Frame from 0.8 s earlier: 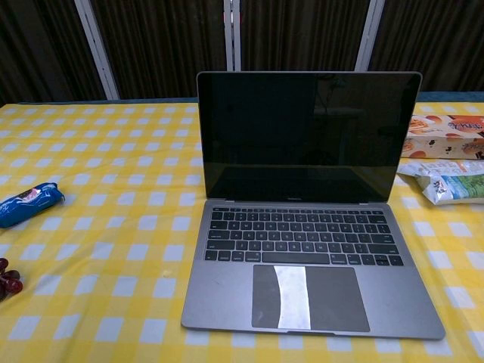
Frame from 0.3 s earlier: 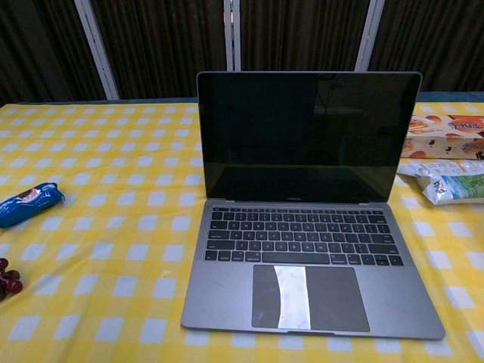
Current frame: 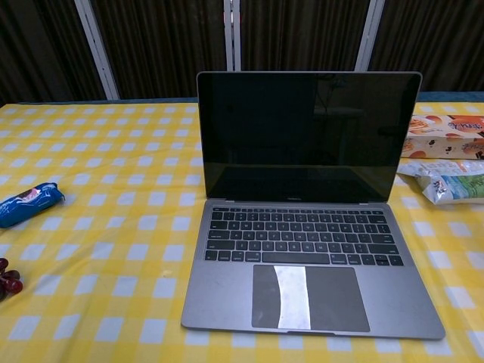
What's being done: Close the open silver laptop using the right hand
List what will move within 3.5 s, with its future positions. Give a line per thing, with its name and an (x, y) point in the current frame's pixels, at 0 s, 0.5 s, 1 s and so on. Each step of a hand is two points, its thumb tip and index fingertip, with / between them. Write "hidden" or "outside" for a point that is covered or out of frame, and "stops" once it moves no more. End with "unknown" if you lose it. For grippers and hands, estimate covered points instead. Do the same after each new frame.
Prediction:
silver laptop: (309, 206) (309, 206) (309, 206) (308, 207) (309, 248) (310, 268) (307, 270) (305, 271)
robot hand: outside (434, 36)/(365, 42) (380, 76)/(323, 66) (380, 88)/(314, 82) (396, 159)/(302, 155) (418, 241)/(311, 230) (436, 232)/(325, 217) (450, 225)/(337, 207)

